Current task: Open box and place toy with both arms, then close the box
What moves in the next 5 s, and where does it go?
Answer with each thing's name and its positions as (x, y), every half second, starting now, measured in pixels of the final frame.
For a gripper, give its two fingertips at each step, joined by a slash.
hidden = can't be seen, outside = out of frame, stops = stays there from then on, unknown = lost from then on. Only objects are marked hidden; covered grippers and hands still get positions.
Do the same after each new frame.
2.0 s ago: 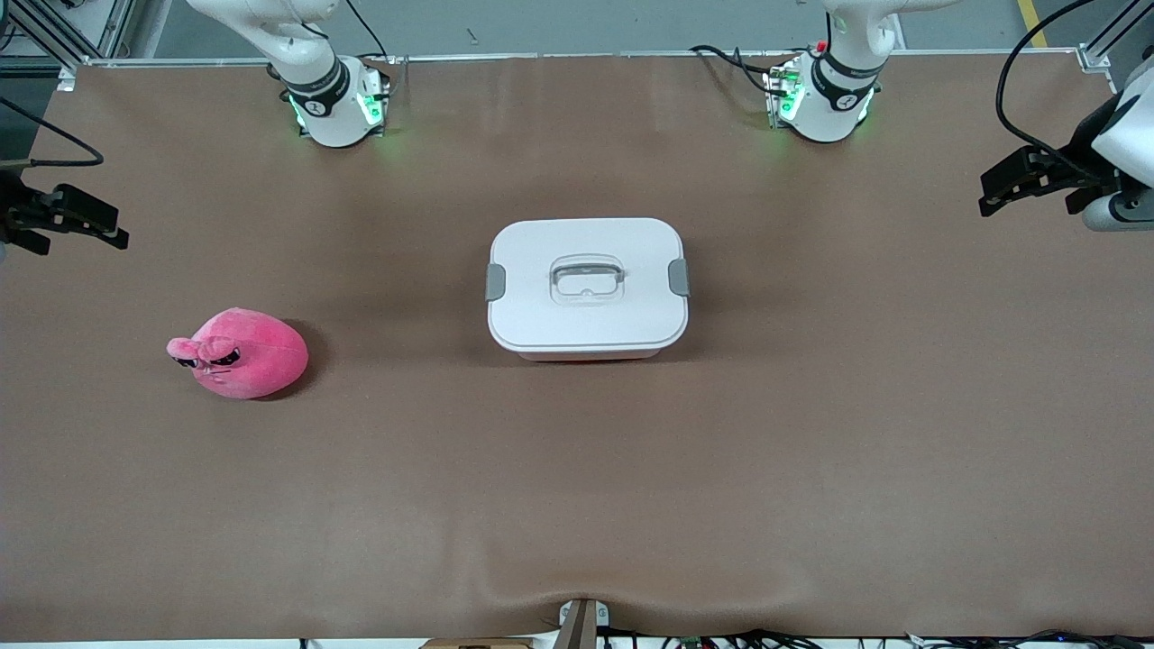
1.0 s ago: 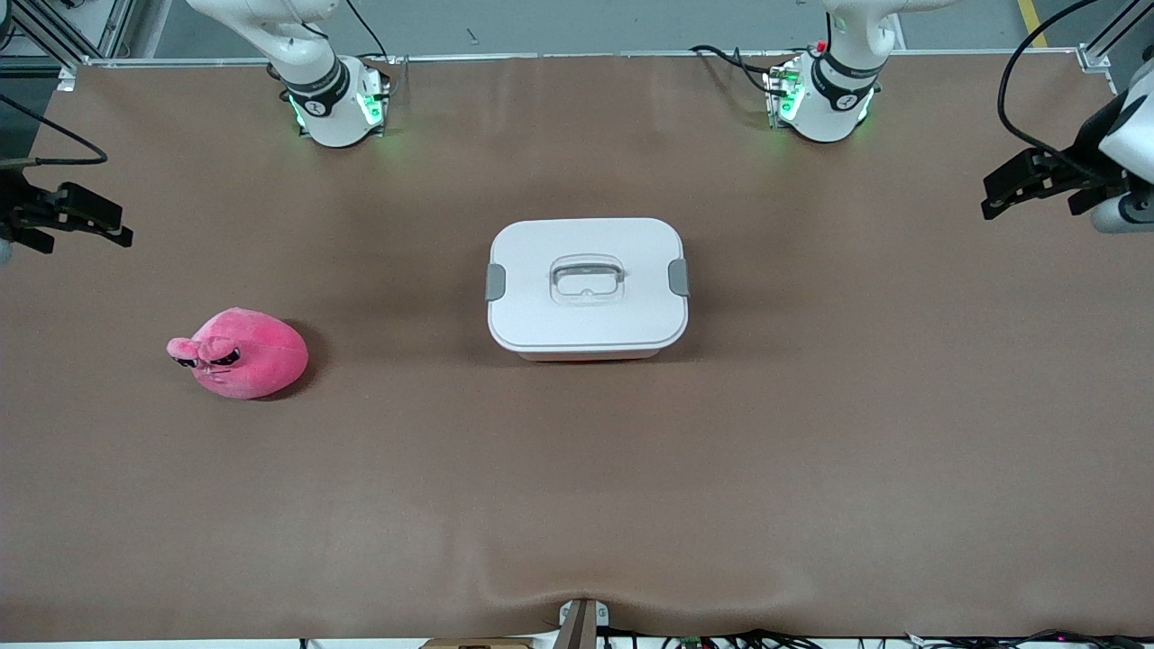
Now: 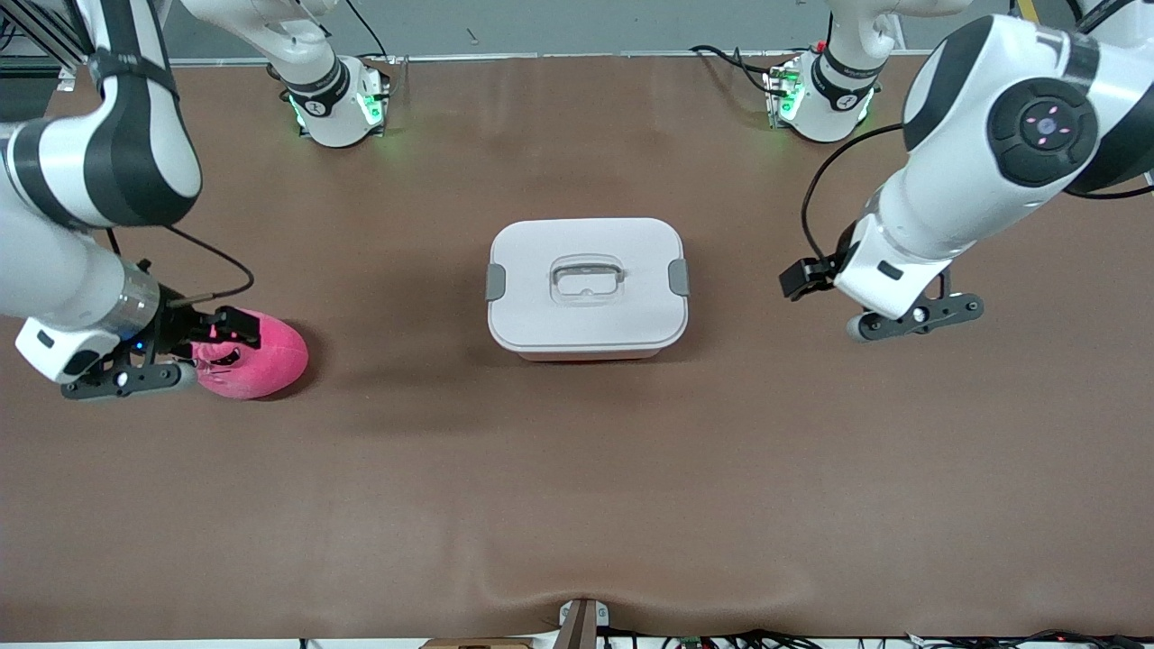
pink plush toy: (242, 353) (242, 353) (242, 353) (242, 353) (242, 353) (242, 353) (248, 353) (252, 349) (230, 336) (241, 334) (334, 300)
robot's left gripper: (792, 295)/(858, 282) (727, 299)/(787, 276) (689, 308)/(736, 269) (691, 321)/(722, 270) (636, 314)/(655, 260) (596, 288)/(605, 234) (595, 289)/(593, 238) (590, 288)/(585, 246) (590, 287)/(588, 255) (588, 282)/(587, 265) (588, 278)/(587, 271)
robot's right gripper: (191, 353)/(254, 344) (151, 365)/(209, 357) (178, 356)/(225, 348) (183, 351)/(228, 344) (189, 353)/(228, 347) (205, 353)/(216, 351) (210, 351)/(211, 350) (196, 329)/(197, 329) (180, 308)/(181, 307) (197, 297)/(198, 296) (307, 271)/(308, 269)

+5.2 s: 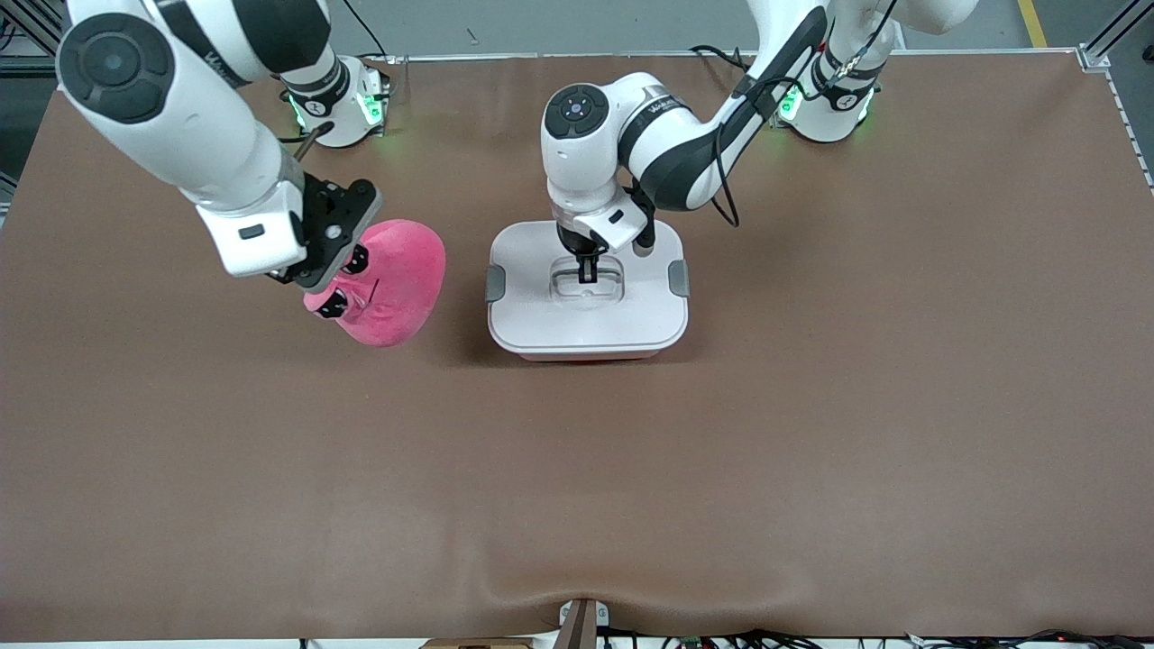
pink plush toy: (380, 283) (396, 293) (383, 274) (416, 271) (460, 260) (523, 242) (518, 260) (532, 261) (526, 268) (584, 283) (607, 293)
white box lid with grey handle: (588, 287) (588, 287) (586, 282) (652, 283) (735, 290) (818, 328) (825, 333) (827, 320) (852, 314) (852, 311) (822, 300)
robot's left gripper: (587, 276)/(587, 272) (587, 277)/(587, 273) (587, 271)/(587, 268) (617, 250)/(617, 246) (744, 280)/(745, 276) (830, 319)/(831, 314) (835, 328)/(836, 324) (840, 315)/(843, 311) (868, 312)/(871, 308) (869, 315)/(872, 312) (845, 304)/(848, 301)
robot's right gripper: (337, 257)/(338, 256) (370, 243)/(371, 241) (360, 225)/(360, 224) (369, 212)/(369, 211) (435, 204)/(435, 203) (502, 201)/(501, 200) (517, 213)/(517, 212) (522, 219)/(522, 218) (523, 226)/(522, 225) (522, 245)/(511, 214) (427, 283)/(425, 225)

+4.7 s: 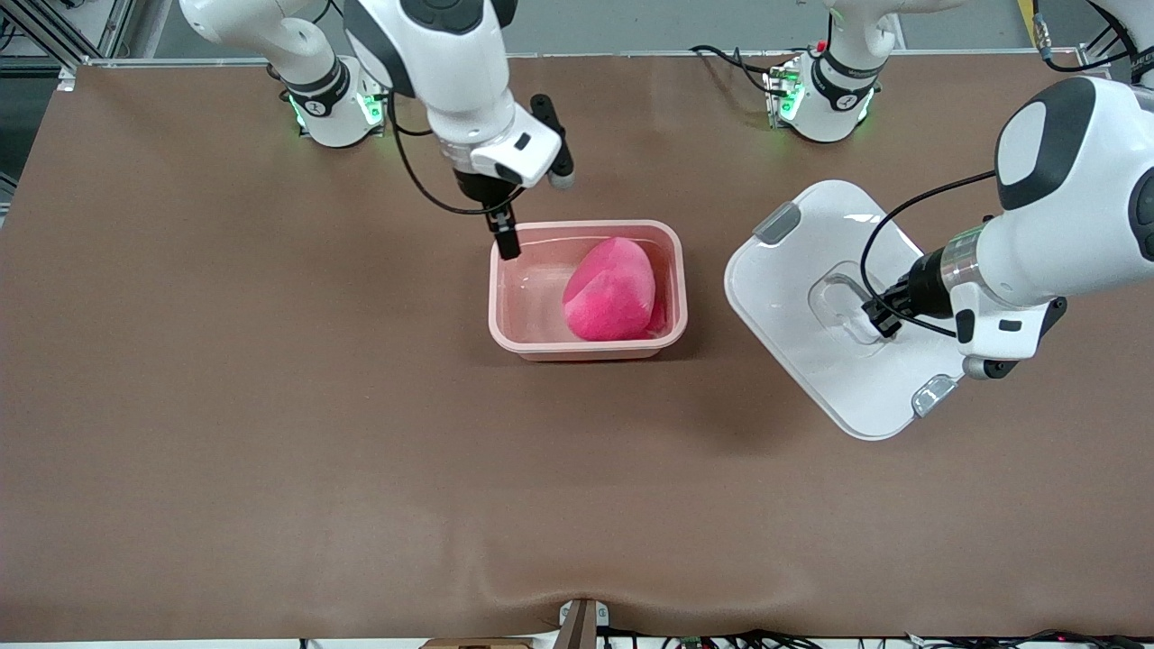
white box lid with grey handle: (851, 310) (808, 296) (755, 302) (701, 309) (647, 315) (625, 303) (605, 290) (588, 279) stops
robot's left gripper: (868, 311)/(871, 308) (826, 299)/(829, 295) (748, 296)/(750, 292) (688, 308)/(689, 303) (653, 309)/(653, 305) (615, 306)/(615, 302) (593, 286)/(593, 282) (588, 267)/(588, 264) (588, 268)/(588, 264) (588, 270)/(588, 267) (589, 277)/(589, 273)
robot's right gripper: (509, 256)/(496, 212) (385, 298)/(391, 239) (273, 331)/(311, 275) (160, 310)/(224, 267) (81, 287)/(153, 266) (67, 253)/(136, 255) (47, 263)/(115, 259) (47, 258)/(117, 253) (34, 258)/(106, 254) stops

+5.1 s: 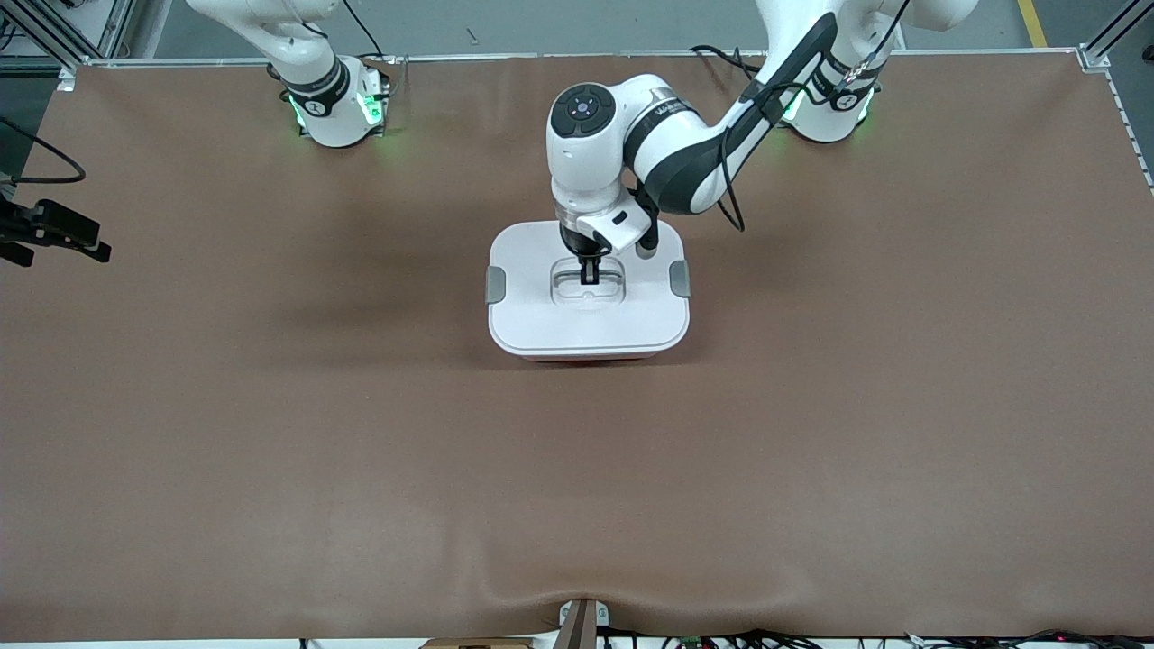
robot's left gripper: (589, 277)/(589, 274) (588, 277)/(588, 274) (589, 289)/(589, 269) (612, 303)/(621, 252) (660, 315)/(683, 262) (740, 324)/(781, 277) (848, 327)/(905, 291) (947, 308)/(1015, 279) (987, 276)/(1068, 256) (1001, 204)/(1081, 192) (975, 194)/(1054, 185)

